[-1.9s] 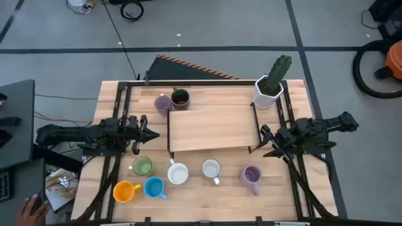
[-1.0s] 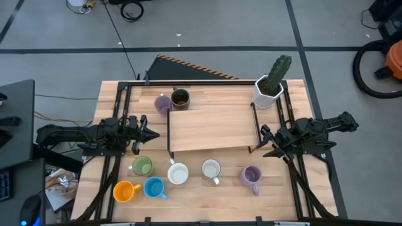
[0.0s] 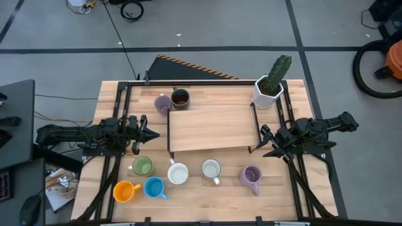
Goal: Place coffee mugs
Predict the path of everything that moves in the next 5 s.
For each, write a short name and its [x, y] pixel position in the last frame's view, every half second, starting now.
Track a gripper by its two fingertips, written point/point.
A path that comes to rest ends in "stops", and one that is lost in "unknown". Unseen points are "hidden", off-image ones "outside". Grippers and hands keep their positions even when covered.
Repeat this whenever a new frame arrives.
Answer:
robot's left gripper: [160, 135]/[160, 135] [160, 135]/[160, 136] [160, 135]/[160, 136] [158, 131]/[158, 131] [158, 130]/[158, 131] [159, 129]/[159, 130] [163, 127]/[163, 127] [162, 134]/[162, 134] [156, 126]/[156, 127] [156, 118]/[156, 118] [165, 99]/[165, 99]
robot's right gripper: [262, 155]/[256, 148] [262, 155]/[256, 148] [262, 155]/[256, 148] [264, 145]/[260, 136] [268, 128]/[264, 120] [264, 119]/[262, 112] [254, 117]/[254, 110] [244, 117]/[245, 109] [236, 119]/[238, 111] stops

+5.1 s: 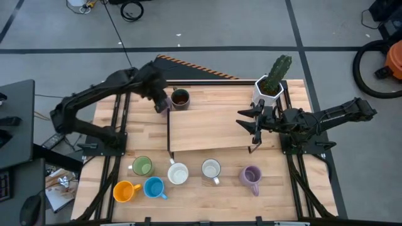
purple mug: [164, 105] [164, 105] [164, 105] [164, 105] [164, 105] [164, 105] [164, 105] [165, 105] [164, 105] [163, 99] [164, 94]
robot's left gripper: [167, 98]/[167, 98] [165, 88]/[166, 90] [157, 83]/[159, 86] [159, 90]/[161, 92] [156, 92]/[160, 97] [157, 95]/[161, 99] [157, 97]/[160, 99] [160, 99]/[160, 99] [158, 100]/[158, 100] [159, 93]/[159, 93] [159, 87]/[159, 87]

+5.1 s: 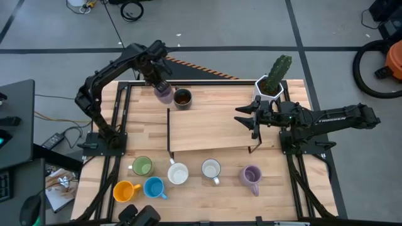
purple mug: [164, 94] [162, 90] [168, 94] [177, 107] [182, 114] stops
robot's left gripper: [159, 86]/[159, 86] [157, 85]/[157, 85] [160, 82]/[161, 82] [174, 101]/[175, 102] [179, 106]/[179, 106] [180, 104]/[182, 108] [178, 102]/[180, 108] [168, 95]/[168, 100] [161, 94]/[161, 101] [168, 105]/[168, 111] [169, 117]/[169, 122]
robot's right gripper: [234, 117]/[235, 109] [234, 117]/[235, 109] [234, 114]/[235, 106] [235, 113]/[236, 105] [235, 113]/[236, 105] [234, 113]/[235, 105] [234, 114]/[235, 105] [229, 114]/[231, 106] [213, 114]/[214, 106] [206, 114]/[207, 105] [203, 111]/[204, 102]

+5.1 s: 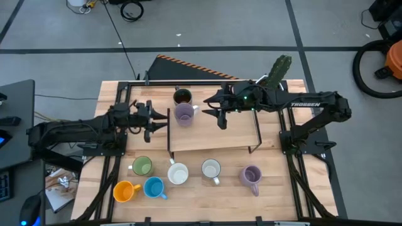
robot's left gripper: [169, 118]/[169, 123] [168, 121]/[168, 126] [168, 123]/[168, 128] [168, 125]/[168, 130] [167, 121]/[168, 126] [167, 121]/[168, 126] [166, 121]/[166, 126] [159, 115]/[160, 120] [160, 112]/[162, 117] stops
robot's right gripper: [202, 111]/[203, 102] [196, 111]/[198, 102] [182, 111]/[183, 102] [182, 119]/[183, 109] [180, 120]/[180, 111] [181, 122]/[181, 113] [186, 123]/[186, 113] [197, 120]/[197, 111] [201, 122]/[202, 113] stops

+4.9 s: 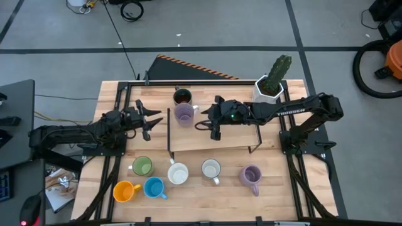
robot's left gripper: [162, 112]/[164, 118] [163, 108]/[166, 119] [168, 109]/[171, 119] [172, 112]/[173, 123] [174, 113]/[175, 124] [174, 112]/[175, 123] [176, 116]/[176, 127] [177, 118]/[176, 130] [177, 122]/[176, 133] [177, 121]/[177, 132] [180, 119]/[180, 130]
robot's right gripper: [200, 122]/[201, 113] [200, 123]/[202, 111] [199, 124]/[201, 112] [199, 120]/[200, 108] [198, 117]/[199, 105] [197, 120]/[198, 109] [193, 119]/[193, 108] [194, 120]/[194, 109] [197, 122]/[196, 111] [203, 124]/[202, 113] [204, 124]/[204, 113]

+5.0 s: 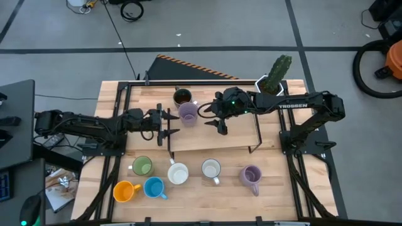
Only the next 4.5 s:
robot's left gripper: [180, 119]/[180, 130] [181, 121]/[181, 132] [176, 117]/[177, 127] [176, 113]/[178, 124] [175, 110]/[177, 120] [174, 108]/[176, 118] [176, 110]/[177, 121] [177, 109]/[179, 122] [182, 114]/[183, 127] [185, 114]/[186, 127]
robot's right gripper: [204, 124]/[204, 113] [202, 124]/[202, 112] [202, 123]/[202, 112] [202, 123]/[202, 112] [204, 120]/[204, 109] [204, 118]/[204, 107] [202, 120]/[202, 108] [200, 124]/[201, 107] [197, 126]/[198, 110] [196, 126]/[196, 110]

